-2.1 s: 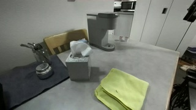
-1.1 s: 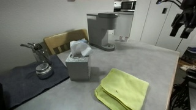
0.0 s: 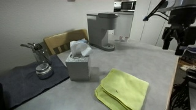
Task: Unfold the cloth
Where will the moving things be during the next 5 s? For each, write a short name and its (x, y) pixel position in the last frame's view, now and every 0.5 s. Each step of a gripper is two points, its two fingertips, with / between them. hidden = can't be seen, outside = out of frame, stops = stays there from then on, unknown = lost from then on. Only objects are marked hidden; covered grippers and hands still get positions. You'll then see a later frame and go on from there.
gripper: (165, 49)/(178, 54) (160, 63)/(177, 73) (155, 68)/(171, 79) (151, 68)/(164, 81) (135, 69)/(137, 82) (134, 71)/(135, 84) (132, 75)/(131, 90) (125, 78)/(122, 94) (124, 79)/(119, 95) (125, 81)/(119, 97) (124, 87)/(116, 104)

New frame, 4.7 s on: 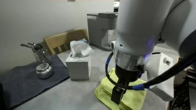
gripper: (125, 84)/(117, 101) (124, 87)/(115, 105) (124, 85)/(115, 101) (124, 84)/(116, 100) (124, 86)/(117, 100) (122, 91)/(119, 97) (120, 94)/(120, 94) (120, 94)/(120, 94) (119, 92)/(119, 92) (121, 83)/(120, 83) (125, 78)/(125, 79)

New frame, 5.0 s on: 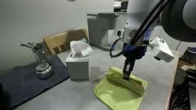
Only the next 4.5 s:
yellow-green cloth: (122, 90) (122, 88) (124, 86) (126, 84) (127, 82) (128, 81) (129, 80) (131, 78) (132, 79) (132, 80)
gripper: (125, 78)/(125, 79) (128, 74)/(128, 74) (132, 69)/(132, 69) (138, 64)/(138, 65) (140, 63)/(140, 63) (142, 60)/(142, 60) (145, 57)/(145, 57) (144, 56)/(144, 56) (148, 52)/(149, 53) (151, 46)/(157, 48)

